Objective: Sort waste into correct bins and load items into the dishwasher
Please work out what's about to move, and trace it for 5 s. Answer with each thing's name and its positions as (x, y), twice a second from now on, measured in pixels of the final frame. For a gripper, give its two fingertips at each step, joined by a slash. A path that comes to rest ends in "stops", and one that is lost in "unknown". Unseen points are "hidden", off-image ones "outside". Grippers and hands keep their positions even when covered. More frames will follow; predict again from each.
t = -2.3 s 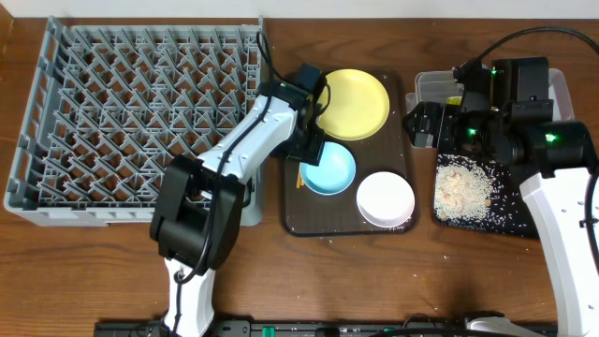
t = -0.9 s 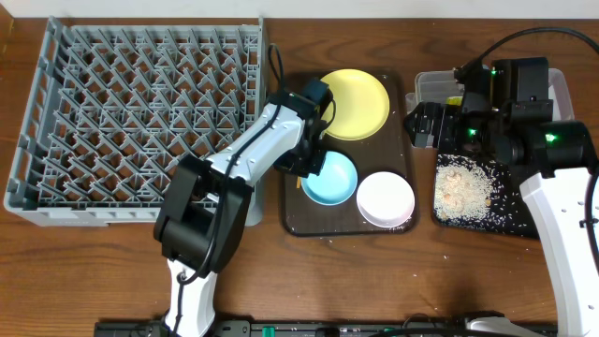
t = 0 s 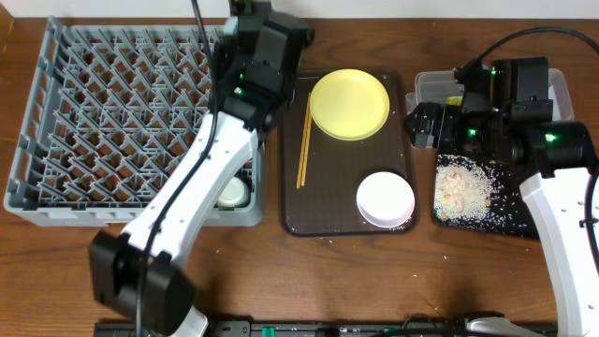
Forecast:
light blue bowl: (236, 28) (222, 19) (209, 19) (212, 19) (215, 23) (222, 30) (226, 43) (230, 56) stops
robot's left gripper: (223, 31)/(225, 31) (208, 17)/(209, 17) (196, 21)/(197, 21) (197, 16)/(198, 17) (198, 23)/(199, 23) (202, 37)/(212, 42) (217, 42)/(233, 52) (228, 39)/(247, 51) (256, 66)/(283, 80) (293, 111)/(315, 107) (327, 129)/(345, 121)

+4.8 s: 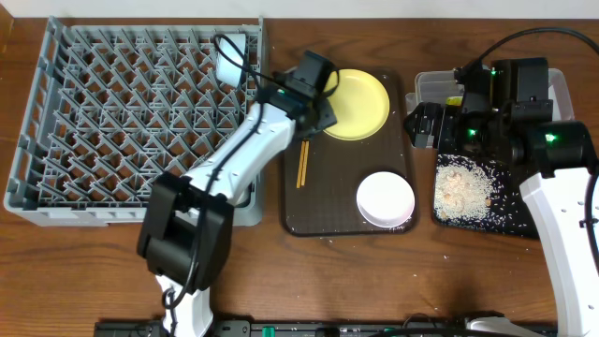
yellow plate: (350, 104) (350, 104) (350, 104) (358, 110) (368, 119) (365, 118) (365, 118) (366, 118) (367, 118) (359, 105) (325, 71)
robot's left gripper: (309, 123)/(330, 114) (328, 132)/(343, 126) (323, 130)/(338, 123) (327, 133)/(337, 128) (331, 131)/(332, 130) (325, 117)/(327, 117) (318, 117)/(335, 113) (318, 128)/(333, 124) (331, 127)/(334, 126) (316, 117)/(318, 117) (288, 59)/(289, 59)

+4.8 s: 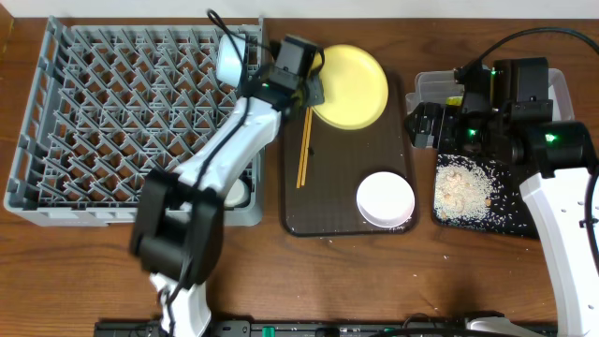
yellow plate: (346, 87) (292, 47) (219, 22) (185, 25) (188, 42) (193, 52) stops
pale pink bowl: (386, 199) (386, 199) (386, 199) (386, 199) (386, 199) (386, 199) (386, 199) (386, 199) (386, 199) (369, 184) (328, 145)
robot's left gripper: (305, 81)/(306, 81) (242, 35)/(244, 35) outside outside (152, 14)/(153, 14) (149, 25)/(175, 35) (124, 16)/(175, 16) (270, 138)/(311, 133) (330, 179)/(365, 179) (355, 188)/(358, 188) (339, 171)/(341, 171)

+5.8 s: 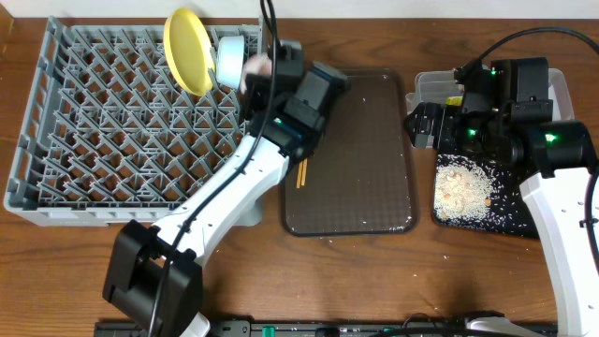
pale pink bowl: (262, 82) (198, 64) (188, 83) (211, 96) (204, 95) (204, 96) (196, 99) (209, 97) (222, 113) (235, 128) (237, 129)
robot's left gripper: (244, 73)/(245, 73) (169, 60)/(171, 60) (174, 78)/(175, 78) (195, 94)/(197, 94) (188, 94)/(190, 94) (190, 97)/(191, 96) (181, 97)/(182, 97) (196, 100)/(199, 100) (210, 107)/(226, 110) (233, 106)/(261, 109) (274, 127)/(303, 131)

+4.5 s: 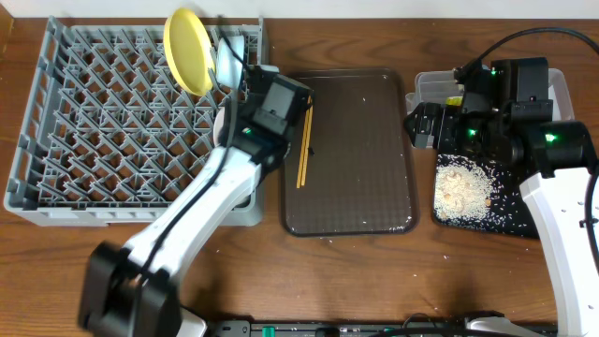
wooden chopstick: (308, 138) (308, 138) (308, 138) (308, 138) (308, 138) (308, 138) (308, 138) (310, 138) (322, 143) (319, 130) (248, 106)
robot's left gripper: (235, 105)/(264, 108) (275, 129)/(304, 133) (293, 107)/(321, 114) (298, 118)/(323, 127) (304, 125)/(329, 134) (311, 133)/(335, 143) (309, 134)/(333, 144) (310, 136)/(332, 144) (322, 152)/(326, 153) (324, 144)/(325, 145) (230, 106)/(232, 106)

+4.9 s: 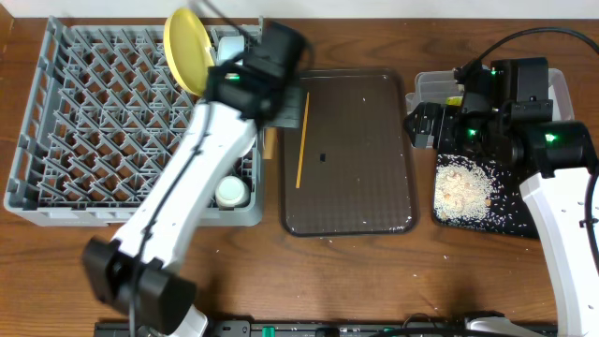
wooden chopstick: (273, 103) (180, 113) (182, 136) (196, 144) (207, 150) stops
wooden chopstick: (303, 140) (303, 140) (303, 140) (303, 140) (303, 140) (303, 140) (303, 140) (305, 142) (273, 117) (196, 111) (197, 138)
robot's left gripper: (264, 105)/(266, 106) (177, 121)/(179, 121) (175, 140)/(185, 141) (178, 137)/(195, 139) (276, 115)/(294, 117) (300, 141)/(316, 142) (300, 146)/(314, 147) (306, 149)/(307, 149) (287, 125)/(289, 125) (194, 120)/(196, 120) (185, 139)/(201, 141)

